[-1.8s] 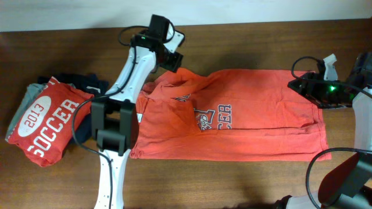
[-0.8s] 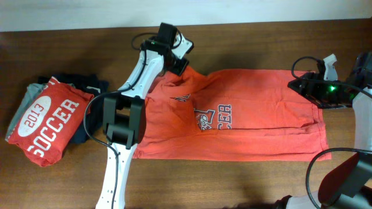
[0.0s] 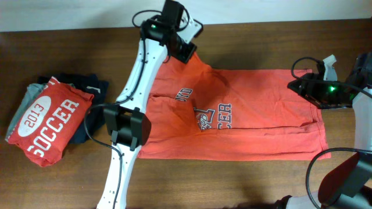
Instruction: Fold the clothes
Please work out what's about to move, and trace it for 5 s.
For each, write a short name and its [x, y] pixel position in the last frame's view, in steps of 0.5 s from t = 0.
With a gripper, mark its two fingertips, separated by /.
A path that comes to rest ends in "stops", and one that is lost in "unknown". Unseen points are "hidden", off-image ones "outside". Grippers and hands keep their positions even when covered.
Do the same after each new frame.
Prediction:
robot's left gripper: [191, 55]/[191, 55] [192, 83]/[194, 83] [177, 80]/[184, 83] [177, 89]/[185, 89] [179, 97]/[194, 96] [179, 101]/[196, 94] [185, 99]/[200, 89] [165, 85]/[181, 88] [180, 85]/[186, 96] [186, 87]/[192, 99] [184, 95]/[188, 105]

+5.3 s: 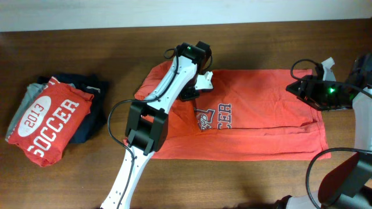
robot's left gripper: [183, 96]/[184, 100] [182, 83]/[183, 84] [180, 70]/[180, 70] [187, 68]/[187, 69] [187, 67]/[188, 70] [187, 68]/[188, 70] [186, 69]/[187, 71] [182, 71]/[184, 73] [187, 65]/[192, 76] [186, 86]/[198, 102] [189, 92]/[196, 100]
robot's right gripper: [287, 88]/[297, 96] [292, 84]/[304, 92] [300, 71]/[313, 79] [297, 72]/[311, 78] [304, 61]/[320, 67] [299, 69]/[310, 72] [305, 72]/[305, 72] [312, 67]/[313, 67] [313, 71]/[313, 71] stops

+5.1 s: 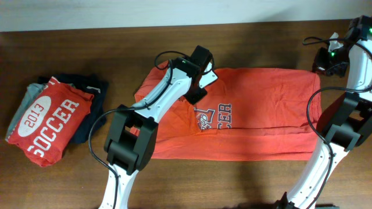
orange-red soccer T-shirt: [228, 113] [228, 113] [228, 114] [229, 116] [229, 120] [228, 123] [227, 124] stops
robot's left gripper: [190, 91]/[195, 97] [186, 99]/[186, 99] [184, 76]/[184, 76] [176, 86]/[176, 86] [179, 92]/[179, 92] [173, 112]/[173, 112] [172, 113]/[172, 113] [172, 116]/[172, 116] [171, 117]/[174, 121] [173, 110]/[176, 113] [146, 64]/[155, 67]
robot's right gripper: [313, 71]/[313, 71] [313, 70]/[313, 70] [312, 73]/[312, 73] [315, 73]/[315, 73] [324, 85]/[324, 86] [333, 90]/[333, 90] [328, 95]/[328, 95] [321, 99]/[323, 100] [315, 96]/[330, 103] [295, 92]/[309, 99] [274, 99]/[289, 104]

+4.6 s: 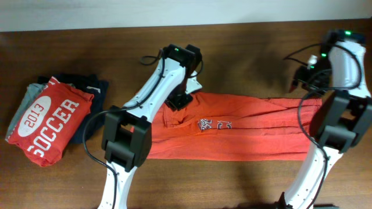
robot's left gripper: [170, 106]/[174, 110] [149, 60]/[158, 63] [177, 90]/[182, 93] [176, 99]/[181, 102] stops
robot's right gripper: [288, 92]/[302, 98] [275, 105]/[289, 109] [285, 115]/[295, 117] [283, 111]/[297, 115] [294, 122]/[295, 122] [297, 114]/[308, 118] [286, 99]/[298, 107] [291, 104]/[303, 112] [290, 110]/[301, 119] [294, 118]/[299, 121] [308, 125]/[308, 125]

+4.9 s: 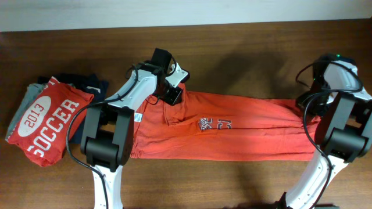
robot's left gripper: [175, 98]/[181, 101] [175, 98]/[180, 101] [175, 98]/[181, 101] [175, 98]/[180, 101] [175, 98]/[180, 101] [171, 102]/[178, 105] [139, 99]/[149, 99] [157, 80]/[170, 85] [165, 87]/[169, 89] [155, 89]/[155, 89] [146, 102]/[146, 102]
robot's right gripper: [307, 123]/[307, 123] [310, 129]/[312, 130] [311, 132]/[312, 132] [313, 116]/[313, 116] [322, 142]/[322, 142] [324, 96]/[326, 98] [297, 74]/[304, 78] [273, 72]/[281, 72] stops

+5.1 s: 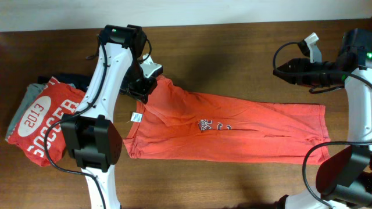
robot's left gripper: [146, 103]/[146, 103] [145, 117]/[145, 117] [140, 105]/[151, 105] [174, 108]/[181, 114] [177, 117]/[183, 125] [174, 119]/[179, 126] [177, 118]/[183, 124] [181, 120]/[186, 126] [184, 119]/[186, 122] [183, 120]/[184, 122] [186, 117]/[192, 124]

